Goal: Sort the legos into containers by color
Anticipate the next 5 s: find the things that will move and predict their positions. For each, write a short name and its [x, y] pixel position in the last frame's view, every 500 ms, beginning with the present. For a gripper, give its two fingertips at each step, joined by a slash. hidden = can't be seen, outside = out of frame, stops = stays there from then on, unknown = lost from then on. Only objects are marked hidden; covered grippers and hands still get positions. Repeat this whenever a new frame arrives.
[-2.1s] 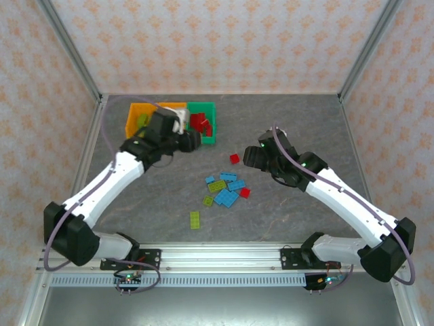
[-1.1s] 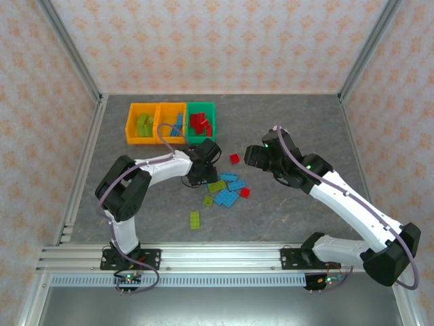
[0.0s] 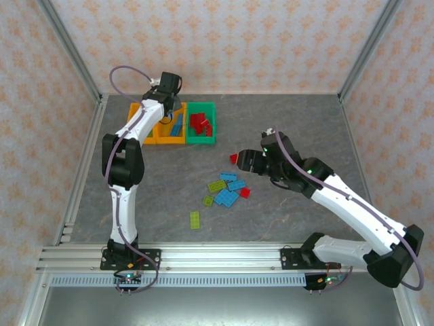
long blue brick: [229, 177] [229, 177] [229, 177] [228, 175] hidden hidden [170, 128] stops
robot's left gripper: [161, 107]/[171, 103] [159, 107]/[171, 104] [154, 143]/[168, 149] [148, 150]/[169, 161] [126, 149]/[156, 158] [128, 149]/[157, 158] [130, 150]/[159, 158] [155, 172]/[179, 170] [182, 215]/[203, 216] [188, 220]/[196, 220] [171, 173]/[177, 171]
robot's right gripper: [241, 158]/[261, 161] [238, 162]/[258, 165] [220, 173]/[243, 176] [220, 174]/[233, 176] [190, 139]/[204, 139] [169, 118]/[182, 116] [164, 113]/[183, 110] [211, 140]/[232, 136] [227, 168]/[249, 168] [227, 169]/[249, 169] [229, 171]/[251, 172]

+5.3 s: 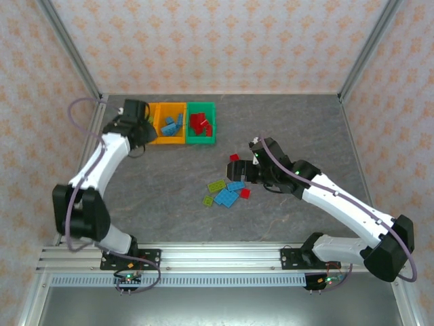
long green brick: [217, 186] [217, 186] [217, 186] hidden hidden [199, 153] hidden hidden hidden hidden [142, 121]
robot's left gripper: [143, 137]/[149, 135] [138, 118]/[150, 112] [177, 132]/[190, 131] [206, 180]/[217, 189] [207, 182]/[216, 190] [206, 180]/[211, 183] [151, 130]/[158, 129] [134, 116]/[146, 112] [169, 128]/[184, 129] [162, 155]/[183, 168] [166, 158]/[186, 172]
robot's right gripper: [231, 170]/[252, 171] [235, 165]/[257, 168] [240, 164]/[263, 168] [240, 165]/[263, 169] [242, 164]/[264, 169] [241, 167]/[264, 171] [240, 169]/[262, 173] [240, 168]/[262, 173] [236, 171]/[259, 174] [227, 161]/[244, 159] [231, 158]/[237, 157]

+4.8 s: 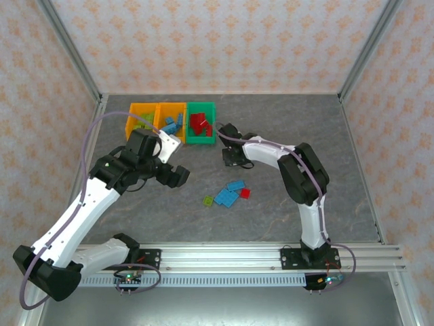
small green square brick: [208, 201] [208, 201] [208, 201] hidden hidden hidden hidden hidden [144, 134] hidden hidden
robot's left gripper: [165, 158]/[186, 172] [157, 157]/[180, 169] [152, 156]/[177, 164] [182, 174]/[203, 181] [201, 200]/[216, 209] [206, 200]/[212, 204] [194, 175]/[200, 176] [138, 122]/[143, 120] [136, 122]/[145, 118] [163, 127]/[174, 129] [177, 160]/[194, 180]
robot's right gripper: [231, 160]/[238, 159] [213, 133]/[220, 133] [192, 113]/[206, 111] [218, 130]/[236, 128] [247, 156]/[267, 157] [247, 156]/[267, 157] [237, 167]/[257, 167] [236, 168]/[254, 168] [239, 169]/[258, 171] [232, 180]/[253, 179] [225, 184]/[247, 182]

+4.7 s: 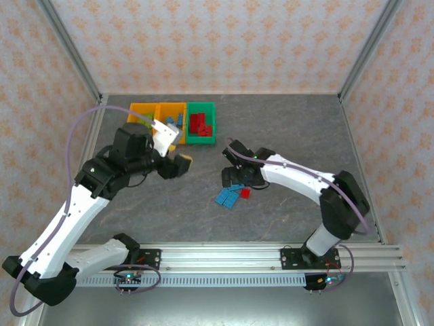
long blue brick: [236, 185] [236, 185] [235, 187] hidden hidden [170, 122] stops
robot's left gripper: [175, 147]/[189, 158] [177, 161]/[194, 182] [175, 161]/[192, 182] [149, 152]/[174, 167] [140, 149]/[167, 162] [141, 149]/[167, 162] [157, 153]/[180, 169] [162, 155]/[184, 172] [161, 154]/[183, 172] [163, 156]/[184, 175] [154, 153]/[177, 170]
robot's right gripper: [229, 181]/[252, 179] [226, 185]/[245, 183] [229, 184]/[243, 183] [190, 133]/[203, 132] [168, 115]/[183, 111] [172, 111]/[192, 105] [212, 164]/[234, 158] [214, 203]/[233, 188] [215, 202]/[228, 190] [214, 181]/[226, 175] [181, 131]/[194, 127]

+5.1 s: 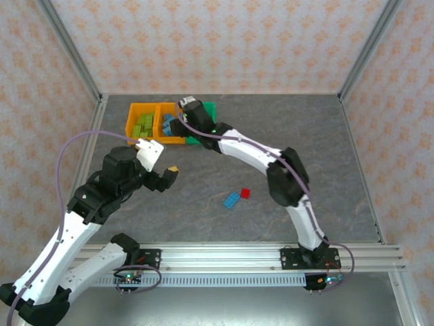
small red square brick: [245, 194] [245, 194] [245, 194] [245, 194] [245, 194] hidden hidden [205, 117] stops
robot's left gripper: [149, 151]/[174, 167] [147, 150]/[172, 165] [150, 151]/[174, 166] [169, 158]/[189, 177] [171, 159]/[190, 178] [171, 159]/[190, 179] [166, 157]/[186, 177] [148, 151]/[173, 166] [145, 150]/[171, 164] [190, 161]/[209, 169] [225, 194]/[240, 204]
robot's right gripper: [174, 123]/[187, 120] [163, 112]/[179, 105] [179, 111]/[200, 104] [242, 167]/[263, 172] [242, 187]/[258, 193] [246, 189]/[253, 192] [222, 138]/[229, 139] [200, 101]/[210, 102] [210, 113]/[224, 114] [261, 149]/[282, 152] [272, 178]/[296, 186]

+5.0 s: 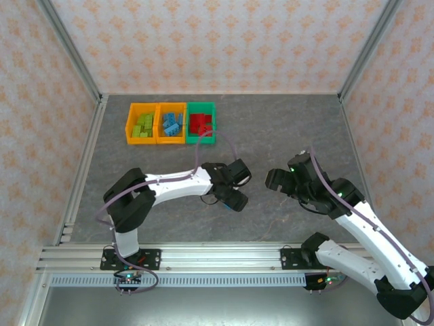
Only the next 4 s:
long blue brick: [231, 200] hidden [227, 181] hidden [176, 121] stops
robot's left gripper: [225, 193]/[240, 203] [228, 200]/[234, 204] [196, 148]/[202, 149] [171, 113]/[178, 112] [165, 115]/[177, 113] [129, 146]/[155, 144] [123, 155]/[149, 152] [130, 146]/[154, 146] [132, 154]/[156, 152]
robot's right gripper: [272, 178]/[296, 186] [269, 177]/[293, 185] [260, 168]/[282, 176] [257, 168]/[278, 176] [265, 163]/[288, 172] [307, 151]/[330, 161] [298, 155]/[321, 162] [297, 149]/[320, 156] [297, 149]/[320, 156]

